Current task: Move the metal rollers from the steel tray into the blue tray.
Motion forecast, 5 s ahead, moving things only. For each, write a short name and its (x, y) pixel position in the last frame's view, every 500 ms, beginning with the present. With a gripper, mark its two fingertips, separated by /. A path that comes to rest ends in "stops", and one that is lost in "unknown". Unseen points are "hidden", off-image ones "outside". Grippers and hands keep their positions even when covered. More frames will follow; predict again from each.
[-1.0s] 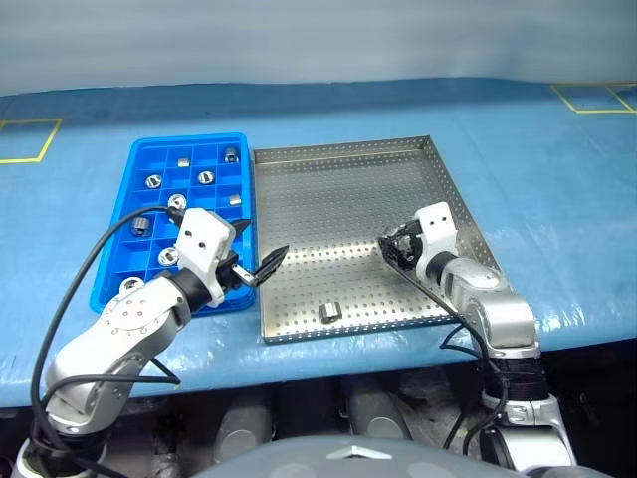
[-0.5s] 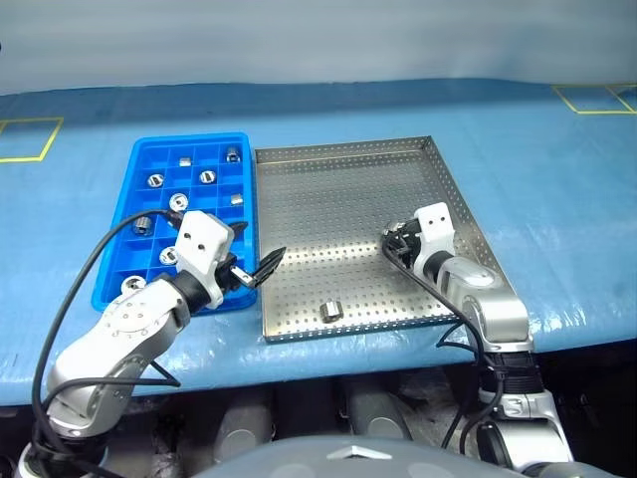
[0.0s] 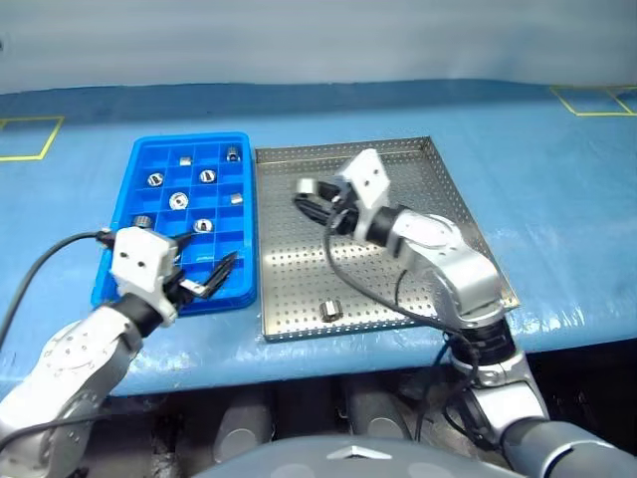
metal roller: (307, 187) (206, 247) (217, 254) (228, 265) hidden hidden hidden hidden (216, 272) hidden hidden
metal roller: (330, 311) (348, 312) (354, 314) (353, 315) (349, 312) (340, 311) (336, 311) (326, 289) (252, 200) (246, 224) (243, 237)
left gripper: (193, 233)/(237, 252) (131, 289)/(184, 297) (141, 290)/(193, 297) (159, 266)/(208, 279) (197, 245)/(242, 264) (221, 238)/(262, 258) (227, 235)/(266, 255) (221, 233)/(261, 254) (201, 254)/(245, 271) (215, 240)/(257, 259) (236, 223)/(276, 244)
right gripper: (312, 183)/(295, 198) (212, 240)/(200, 259) (223, 246)/(211, 263) (229, 222)/(220, 251) (277, 231)/(271, 264) (315, 267)/(314, 301) (330, 287)/(329, 319) (327, 279)/(323, 296) (256, 193)/(245, 208) (286, 198)/(275, 212) (328, 186)/(314, 202)

